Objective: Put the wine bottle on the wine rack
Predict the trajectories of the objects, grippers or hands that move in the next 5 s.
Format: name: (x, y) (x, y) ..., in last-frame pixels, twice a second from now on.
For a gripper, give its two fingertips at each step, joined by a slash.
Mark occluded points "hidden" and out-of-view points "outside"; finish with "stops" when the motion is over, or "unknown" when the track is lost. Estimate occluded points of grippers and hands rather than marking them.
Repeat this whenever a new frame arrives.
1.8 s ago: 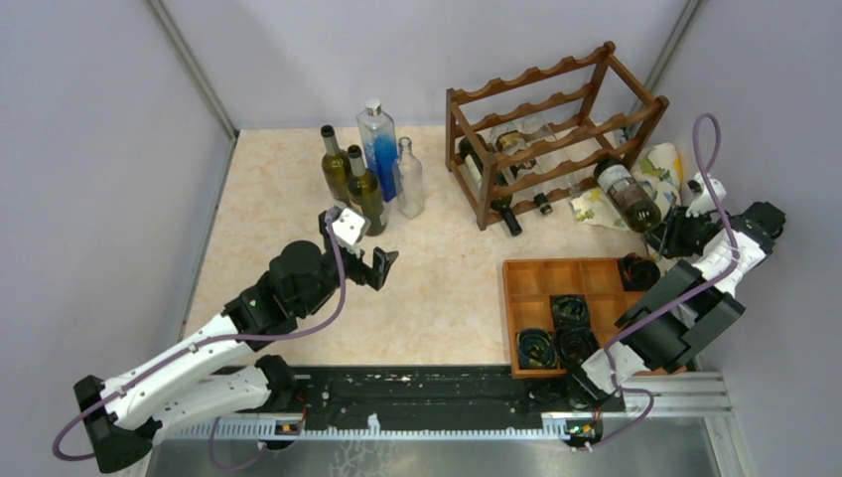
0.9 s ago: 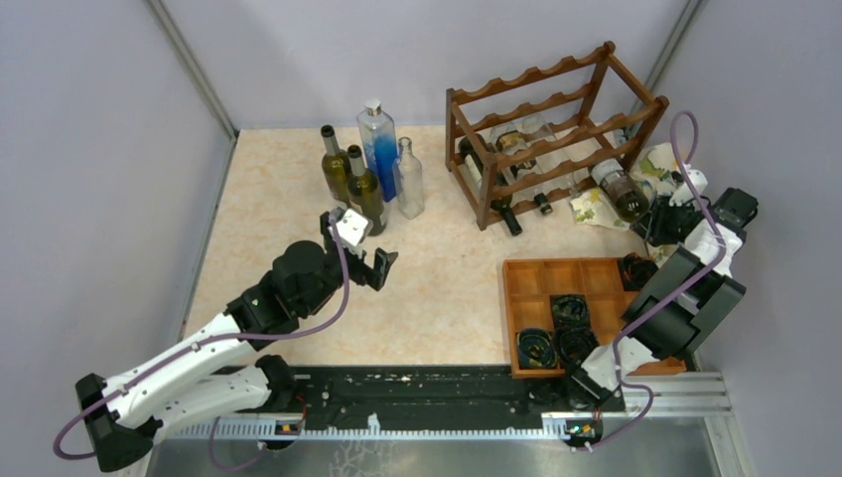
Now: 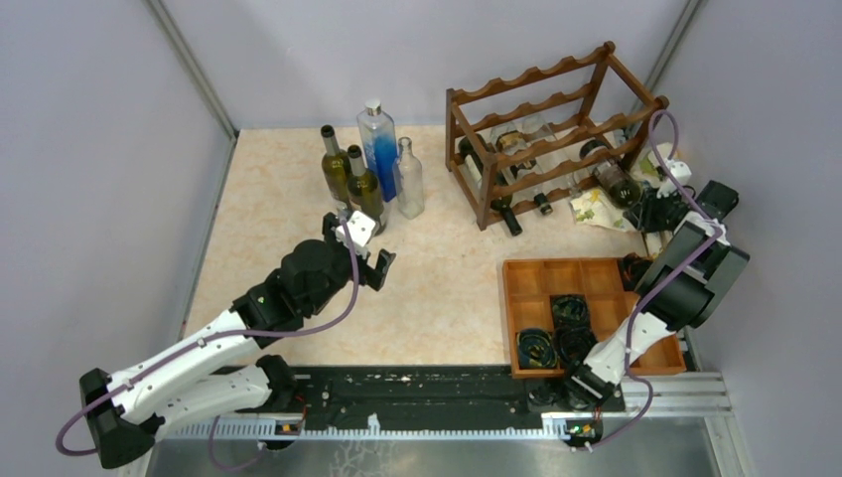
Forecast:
dark wine bottle with white label: (613, 178) (603, 166) (595, 156) (590, 149) (585, 141) stops
robot's right gripper: (624, 213)/(633, 211) (613, 199)/(621, 196) (609, 191)/(617, 188) (604, 184)/(612, 181) (601, 177)/(609, 173) (601, 181)/(610, 178) (599, 178)/(607, 174) (596, 171)/(604, 167) (592, 168)/(612, 158) (603, 170)/(632, 156) (587, 209)/(615, 190)

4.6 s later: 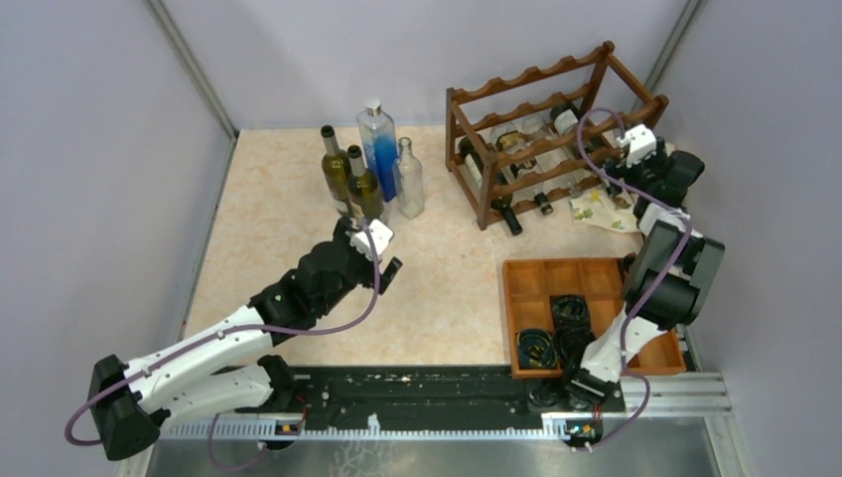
green wine bottle with tan label: (366, 196) (366, 196) (366, 196) (366, 196) (366, 196) (366, 196) (366, 196) (366, 196) (369, 200) (386, 230) (405, 270)
robot's left gripper: (365, 233)/(397, 259) (363, 229)/(397, 255) (374, 264)/(397, 279) (367, 263)/(393, 273) (363, 261)/(392, 272) (333, 185)/(370, 192) (342, 170)/(370, 175) (353, 160)/(373, 167) (364, 163)/(373, 169) (385, 201)/(392, 212) (428, 263)/(430, 277)
robot's right gripper: (610, 171)/(640, 156) (556, 225)/(582, 200) (518, 269)/(538, 240) (523, 271)/(547, 242) stops

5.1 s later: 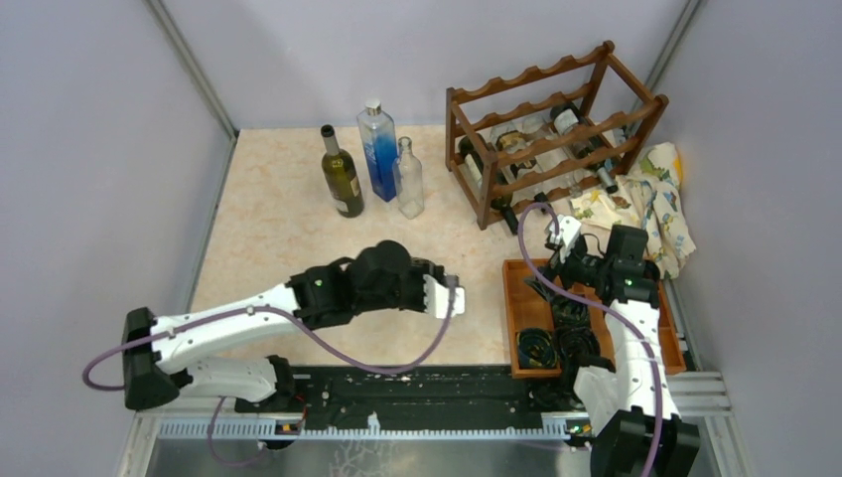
green wine bottle with tan label: (410, 281) (423, 269) (420, 265) (413, 275) (411, 290) (410, 296) (413, 287) (416, 279) (432, 265) (450, 247) (466, 244)
robot's left gripper: (442, 273)/(442, 287) (464, 285)/(460, 297) (473, 301)/(467, 310) (481, 285)/(467, 321) (426, 318)/(440, 356) (395, 331)/(399, 333) (404, 324)/(408, 325) (409, 318)/(413, 319) (407, 314)/(411, 315) (402, 295)/(407, 297) (363, 223)/(394, 241)
robot's right gripper: (523, 278)/(545, 246) (528, 272)/(553, 245) (529, 270)/(556, 244) (527, 271)/(552, 245) (512, 283)/(528, 247) (462, 328)/(461, 294) (456, 328)/(463, 304) (459, 312)/(465, 300) (470, 300)/(474, 293) (488, 270)/(494, 263) (502, 282)/(506, 274)

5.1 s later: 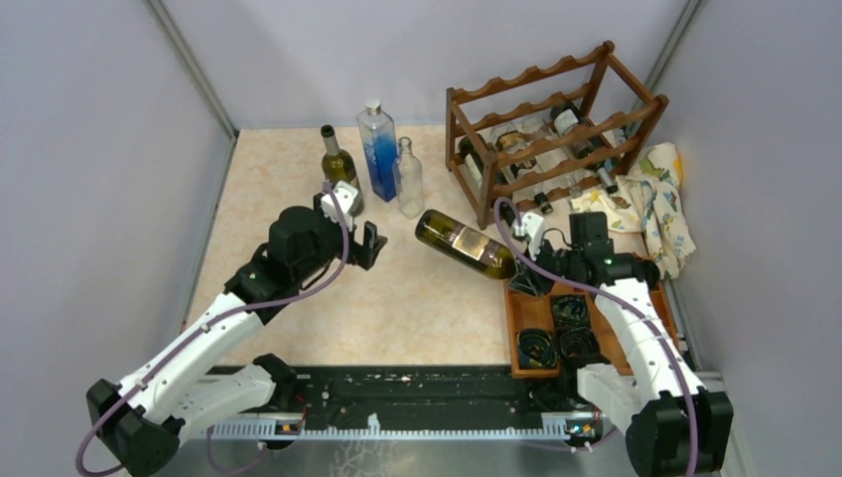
green wine bottle with tan label: (470, 246) (499, 235) (529, 223) (535, 206) (533, 188) (523, 175) (510, 164) (502, 154) (496, 143) stops
robot's left gripper: (355, 220)/(386, 239) (341, 233)/(374, 255) stops
robot's right gripper: (509, 282)/(513, 274) (554, 271)/(560, 263) (569, 268)/(577, 261) (573, 251)/(582, 245) (563, 233)/(572, 228) (543, 218)/(552, 213) (527, 208)/(535, 203) (522, 196)/(531, 192) (515, 191)/(523, 187) (511, 188)/(520, 184) (507, 192)/(516, 189)

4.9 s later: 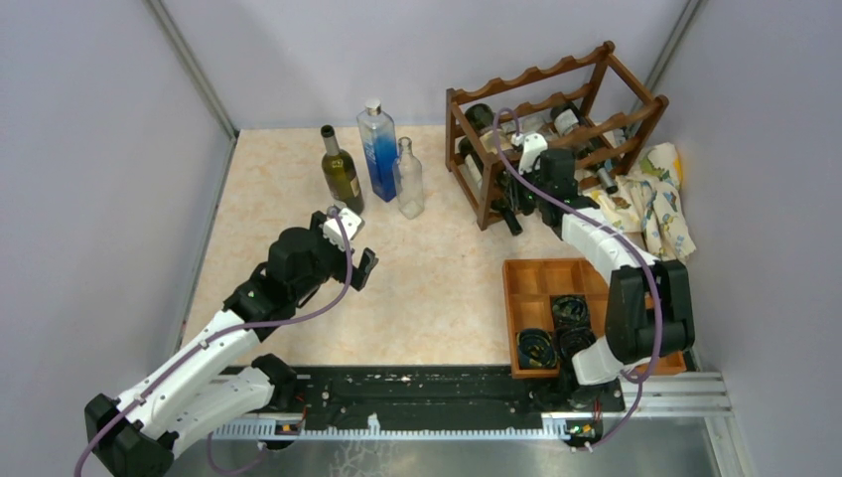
robot's right gripper: (507, 193)/(516, 189) (507, 191)/(516, 188) (507, 191)/(516, 188) (505, 182)/(518, 178) (504, 172)/(518, 167) (508, 179)/(528, 171) (515, 203)/(529, 198) (515, 198)/(523, 195) (511, 194)/(522, 190) (504, 199)/(531, 188) (511, 221)/(537, 202)

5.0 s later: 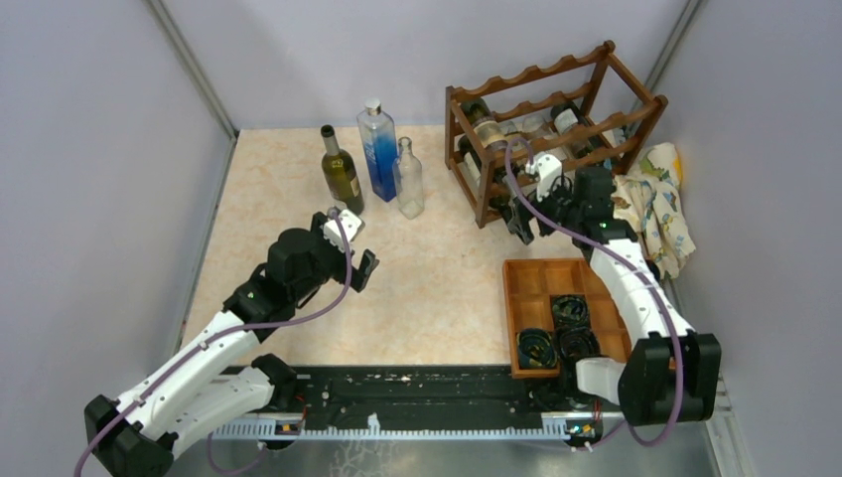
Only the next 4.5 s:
clear glass bottle: (409, 182) (409, 182) (409, 182) (409, 182) (409, 182) (409, 182) (415, 184) (423, 227) (430, 271) (437, 309)
robot's left gripper: (347, 236)/(378, 260) (343, 233)/(375, 254) (373, 207)/(401, 219) (390, 171)/(419, 182) (390, 174)/(415, 189) (399, 171)/(421, 186) (412, 172)/(426, 186) (410, 199)/(418, 218) (431, 274)/(433, 298) (441, 297)/(445, 321)
robot's right gripper: (510, 224)/(536, 204) (503, 277)/(523, 245) (511, 279)/(531, 248) (511, 282)/(531, 251) (512, 284)/(531, 253) (511, 285)/(529, 254) (509, 287)/(527, 255) (495, 295)/(504, 257) (489, 282)/(487, 237) (467, 296)/(462, 253)

